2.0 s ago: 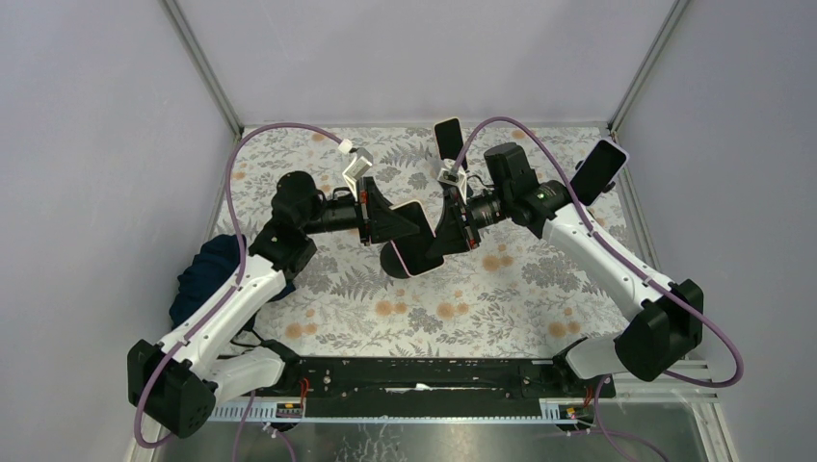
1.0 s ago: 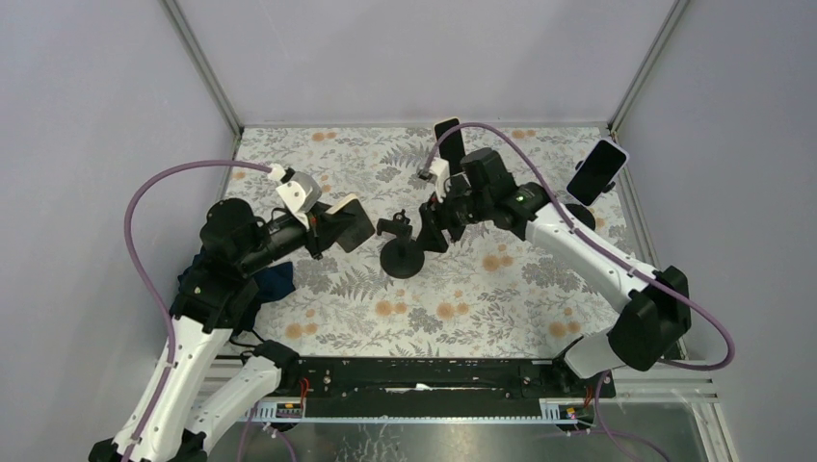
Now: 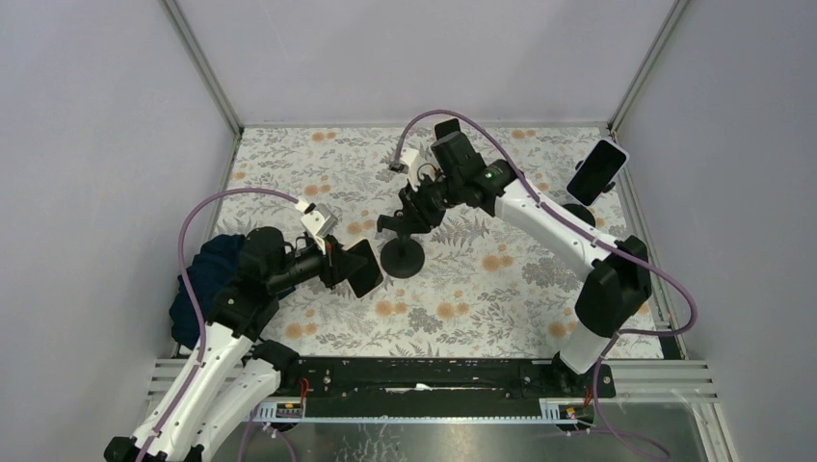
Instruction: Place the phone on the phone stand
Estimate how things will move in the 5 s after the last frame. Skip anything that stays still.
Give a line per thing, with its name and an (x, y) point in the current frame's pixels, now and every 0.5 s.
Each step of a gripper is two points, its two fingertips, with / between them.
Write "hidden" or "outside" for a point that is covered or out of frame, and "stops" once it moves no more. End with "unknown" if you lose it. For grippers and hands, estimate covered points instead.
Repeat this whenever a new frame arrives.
black phone with pale case: (363, 268) (365, 267) (367, 266) (369, 265) (372, 262) (374, 259) (376, 258) (379, 257) (409, 251) (438, 245) (441, 244)
black round-base phone stand: (401, 248) (410, 249) (416, 250) (416, 250) (417, 250) (417, 250) (419, 251) (421, 253) (421, 257) stops
robot's left gripper: (367, 257)/(368, 258) (370, 256)/(372, 257) (374, 256)/(375, 257) (375, 255)/(376, 256) (377, 250)/(378, 252) (378, 249)/(379, 251) (380, 246)/(381, 248) (381, 246)/(382, 247) (413, 227)/(413, 229) (446, 232)/(446, 234) (451, 234)/(451, 236)
robot's right gripper: (402, 230)/(406, 224) (417, 225)/(419, 219) (427, 231)/(427, 223) (433, 235)/(440, 212) (434, 237)/(441, 220) (431, 227)/(436, 218) (436, 221)/(441, 214) (441, 223)/(442, 220) (439, 226)/(440, 224) stops

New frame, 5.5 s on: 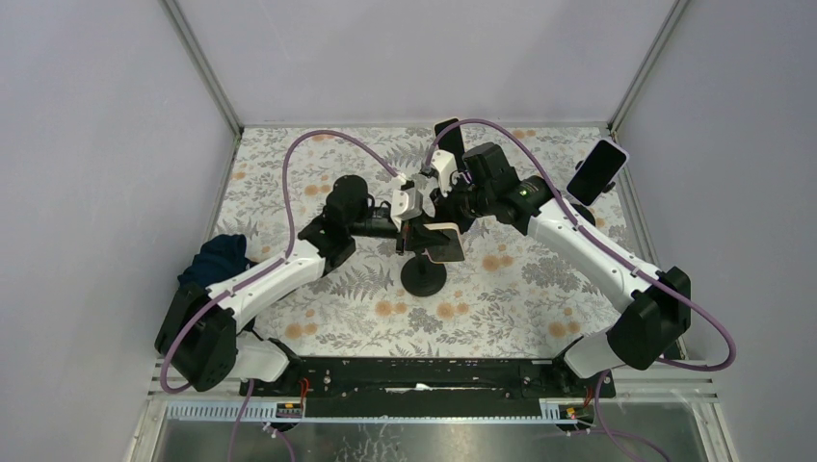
black phone with pale case: (443, 243) (440, 241) (433, 237) (427, 233) (424, 231) (420, 230) (417, 229) (421, 232) (423, 234) (418, 230) (419, 227)
robot's left gripper: (451, 234)/(451, 237) (451, 232)/(450, 235) (441, 229)/(441, 231) (430, 221)/(430, 224) (432, 222)/(432, 224) (425, 221)/(425, 223) (422, 218)/(422, 221) (434, 229)/(434, 231) (432, 227)/(431, 229) (422, 222)/(422, 224) (427, 222)/(426, 224)

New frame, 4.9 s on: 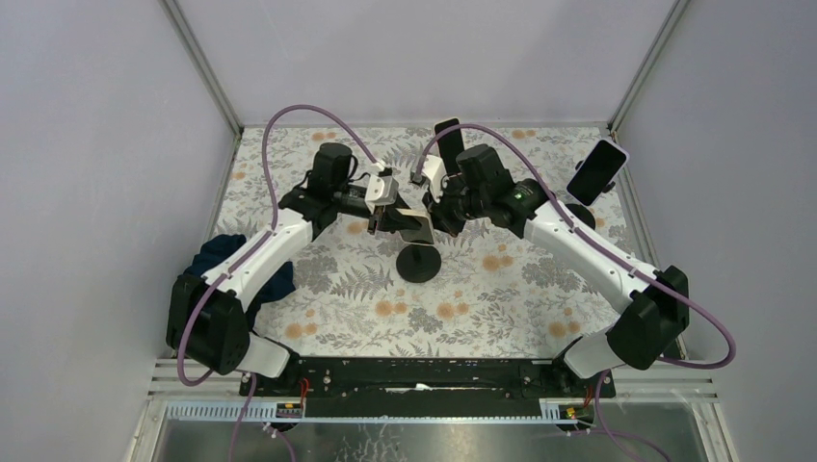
black phone with pale case: (415, 227) (401, 236) (373, 250) (371, 257) (372, 267) (389, 269) (406, 265) (416, 263) stops
robot's left gripper: (423, 221)/(422, 224) (407, 210)/(406, 212) (381, 245)/(381, 247) (377, 253)/(377, 255) (379, 257)/(379, 259) (391, 253)/(392, 254) (410, 250)/(411, 250) (416, 248)/(417, 248) stops
robot's right gripper: (425, 225)/(425, 225) (424, 218)/(424, 218) (428, 216)/(432, 210) (444, 232)/(451, 220) (436, 254)/(445, 235) (426, 241)/(432, 225) (428, 232)/(431, 225) (430, 228)/(433, 222) (430, 218)/(433, 217) (430, 213)/(436, 197) (430, 228)/(434, 208)

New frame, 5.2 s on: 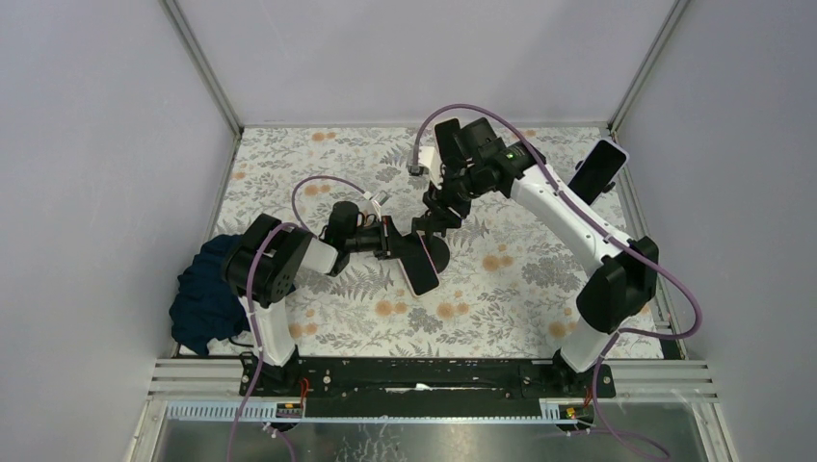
robot's right gripper: (432, 227)/(435, 211) (433, 213)/(434, 213) (435, 214)/(435, 213) (440, 209)/(447, 192) (451, 259)/(454, 253) (433, 232)/(436, 231) (438, 209)/(445, 204) (442, 218)/(456, 194) (439, 227)/(451, 207) (446, 218)/(455, 207) (441, 229)/(457, 206)

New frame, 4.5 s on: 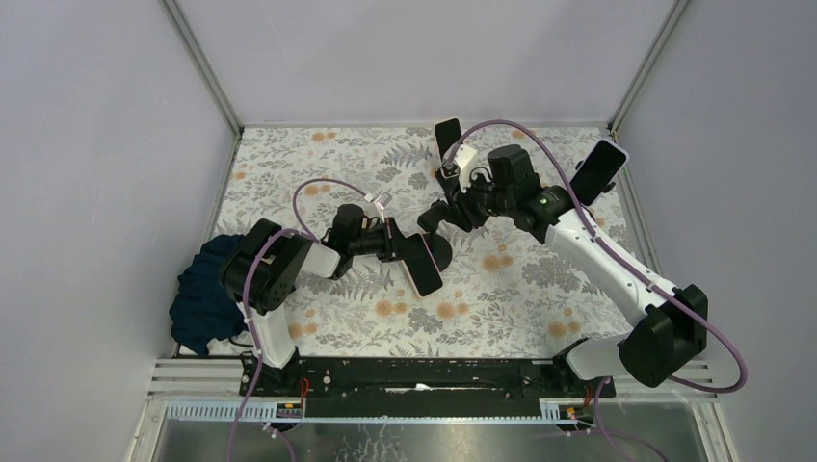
black phone with pale case: (421, 265) (421, 265) (421, 265) (421, 265) (421, 264) (421, 264) (405, 256) (393, 232) (383, 215) (377, 226) (375, 235)
robot's left gripper: (420, 250)/(421, 249) (420, 250)/(421, 250) (420, 250)/(421, 250) (420, 250)/(421, 250) (420, 250)/(421, 250) (421, 250)/(421, 249) (406, 244)/(407, 244) (387, 215)/(388, 217) (393, 203)/(393, 205) (384, 217)/(384, 219) (381, 225)/(381, 227)
robot's right gripper: (446, 218)/(455, 207) (441, 229)/(457, 206) (431, 220)/(443, 200) (443, 209)/(447, 203) (442, 211)/(443, 208) (442, 209)/(443, 206) (445, 205)/(447, 201) (427, 225)/(428, 218) (439, 226)/(445, 206) (433, 225)/(444, 211) (428, 223)/(437, 214)

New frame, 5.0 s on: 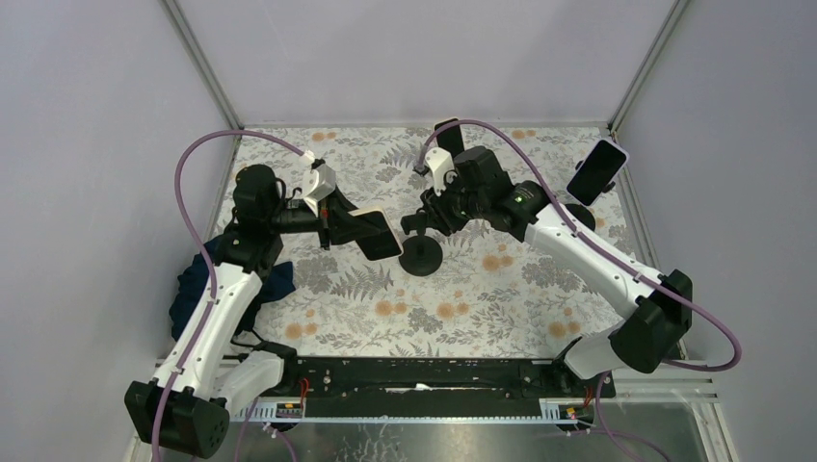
black phone with pale case: (375, 235) (375, 235) (374, 235) (374, 234) (375, 233) (376, 232) (376, 231) (378, 231) (402, 237) (428, 241) (437, 235)
robot's left gripper: (381, 225)/(381, 227) (381, 225)/(381, 227) (381, 225)/(381, 227) (381, 224)/(381, 226) (381, 223)/(381, 225) (381, 223)/(381, 225) (381, 222)/(381, 225) (382, 222)/(382, 224) (396, 228)/(396, 230) (435, 232)/(434, 234) (450, 226)/(449, 228)
robot's right gripper: (428, 223)/(436, 214) (432, 220)/(438, 212) (436, 216)/(444, 207) stops

